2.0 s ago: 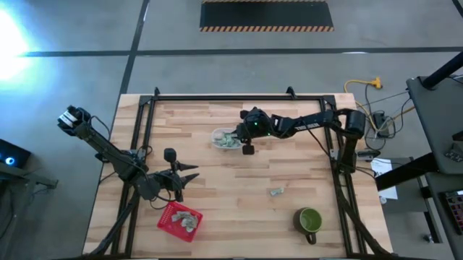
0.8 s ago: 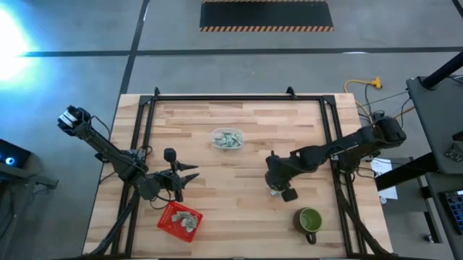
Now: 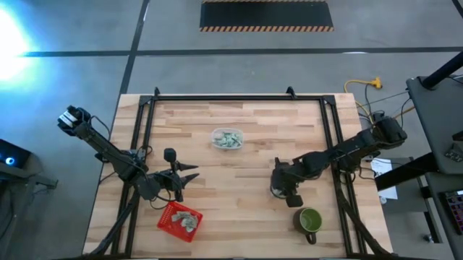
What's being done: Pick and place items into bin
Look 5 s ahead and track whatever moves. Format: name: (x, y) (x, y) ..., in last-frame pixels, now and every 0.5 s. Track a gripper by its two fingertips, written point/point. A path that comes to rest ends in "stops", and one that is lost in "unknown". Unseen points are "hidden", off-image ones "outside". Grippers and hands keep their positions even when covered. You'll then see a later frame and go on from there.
green wrapped candy: (277, 191) (277, 191) (277, 191) (276, 190) (273, 188) (262, 183) (247, 160) (234, 140) (226, 136) stops
robot's right gripper: (280, 194)/(279, 191) (278, 192)/(277, 187) (281, 193)/(279, 185) (279, 193)/(278, 186) (277, 190)/(277, 190) (266, 185)/(266, 185) (248, 161)/(248, 161) (237, 140)/(237, 140) (226, 137)/(226, 137) (225, 137)/(225, 137) (227, 137)/(227, 133)

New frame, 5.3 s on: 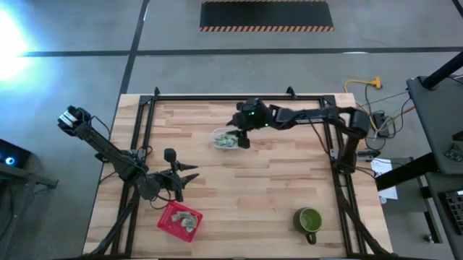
robot's left gripper: (198, 167)/(199, 172) (205, 168)/(206, 175) (210, 136)/(211, 143) (186, 136)/(188, 142) (178, 135)/(179, 141) (177, 135)/(179, 141) (177, 134)/(179, 139) (178, 135)/(180, 140) stops
robot's right gripper: (226, 133)/(226, 127) (246, 134)/(245, 127) (274, 132)/(274, 125) (280, 138)/(281, 132) (284, 144)/(284, 138) (287, 143)/(287, 137) (293, 156)/(292, 149) stops

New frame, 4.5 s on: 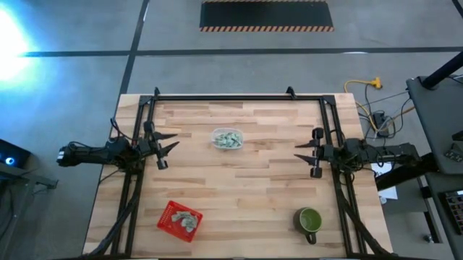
robot's left gripper: (179, 136)/(180, 142) (179, 138)/(181, 143) (179, 137)/(181, 143) (183, 145)/(183, 151) (184, 150)/(184, 155) stops

